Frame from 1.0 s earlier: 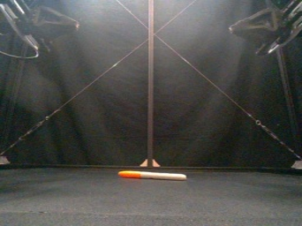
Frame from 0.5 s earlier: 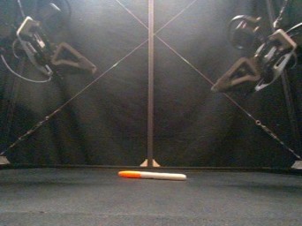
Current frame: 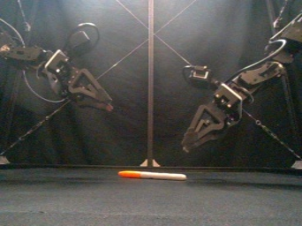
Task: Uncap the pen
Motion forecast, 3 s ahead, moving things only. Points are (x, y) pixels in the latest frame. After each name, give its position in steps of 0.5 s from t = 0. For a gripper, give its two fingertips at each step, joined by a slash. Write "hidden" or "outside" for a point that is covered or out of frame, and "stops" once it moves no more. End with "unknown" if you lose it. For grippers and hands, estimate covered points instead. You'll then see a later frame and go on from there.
white marker with orange cap: (152, 176) (152, 176) (148, 167) (141, 150) (138, 141) (139, 135) (140, 133)
robot's left gripper: (103, 101)/(99, 93) (104, 111)/(101, 102) (104, 111)/(101, 103) (107, 118)/(104, 111) (109, 128)/(106, 122) (111, 127)/(109, 124) (110, 119)/(108, 116)
robot's right gripper: (184, 130)/(185, 137) (167, 152)/(169, 156) (168, 160)/(169, 161) (158, 133)/(159, 135) (156, 126)/(156, 129) (156, 124)/(156, 127) (168, 111)/(167, 114)

